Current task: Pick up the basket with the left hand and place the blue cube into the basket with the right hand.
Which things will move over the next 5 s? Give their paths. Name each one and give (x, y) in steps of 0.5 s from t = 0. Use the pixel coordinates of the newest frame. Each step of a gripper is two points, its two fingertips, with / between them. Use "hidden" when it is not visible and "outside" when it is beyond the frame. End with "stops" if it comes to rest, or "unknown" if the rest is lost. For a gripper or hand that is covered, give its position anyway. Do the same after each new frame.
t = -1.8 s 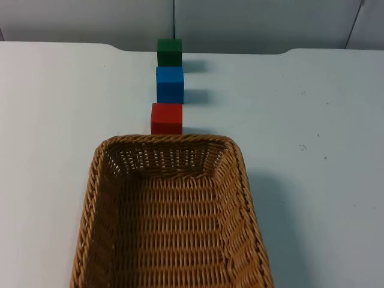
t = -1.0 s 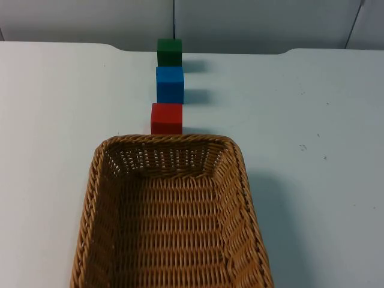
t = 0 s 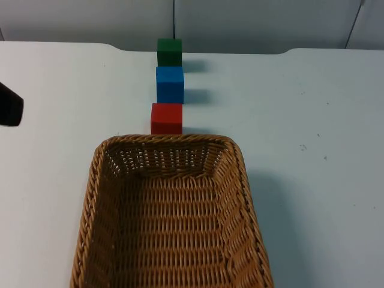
brown wicker basket: (172, 223) (172, 223) (172, 223) (172, 223) (172, 223) (172, 223) (171, 223) (165, 225) (159, 210) (137, 199) (67, 203)
robot's left gripper: outside/(3, 121) outside/(41, 142) (11, 190)/(67, 179) (37, 221)/(93, 215) (47, 226)/(101, 220) (49, 234)/(102, 228) (53, 236)/(106, 230) (76, 237)/(95, 234) (88, 229)/(94, 227) (62, 173)/(69, 170) outside

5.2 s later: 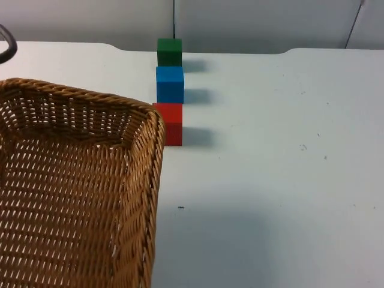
brown wicker basket: (59, 203) (59, 201) (58, 200) (57, 202) (49, 202) (40, 199) (40, 198) (41, 197) (42, 195) (44, 195) (47, 199)
blue cube: (170, 85) (170, 85) (170, 85) (170, 85) (170, 85) (170, 85) (170, 85) (170, 85) (170, 85) (161, 71) (140, 36)
robot's right gripper: outside outside outside outside (169, 19)/(222, 27) (158, 41)/(206, 48) (154, 70)/(199, 76) (151, 70)/(192, 79) (151, 84)/(191, 91) (159, 86)/(185, 90) (156, 50)/(182, 53)

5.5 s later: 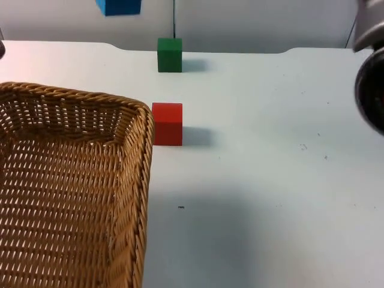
brown wicker basket: (50, 203) (50, 203) (52, 201) (54, 198) (56, 194) (54, 193) (52, 193) (52, 194) (51, 194) (44, 191) (39, 189)
blue cube: (119, 1) hidden hidden hidden hidden hidden (81, 124) (85, 163) (90, 166) (85, 163) (79, 161)
robot's right gripper: outside outside outside outside outside (144, 50)/(175, 38) (61, 136)/(97, 117) (64, 172)/(97, 154) (46, 148)/(96, 124) outside outside

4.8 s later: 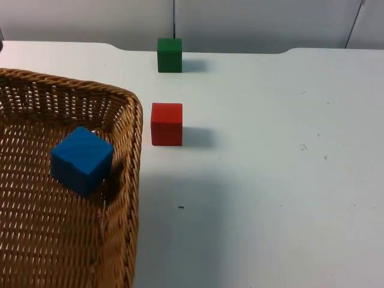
brown wicker basket: (40, 190) (37, 189) (33, 189) (31, 189) stops
blue cube: (82, 161) (75, 162) (68, 164) (64, 165) stops

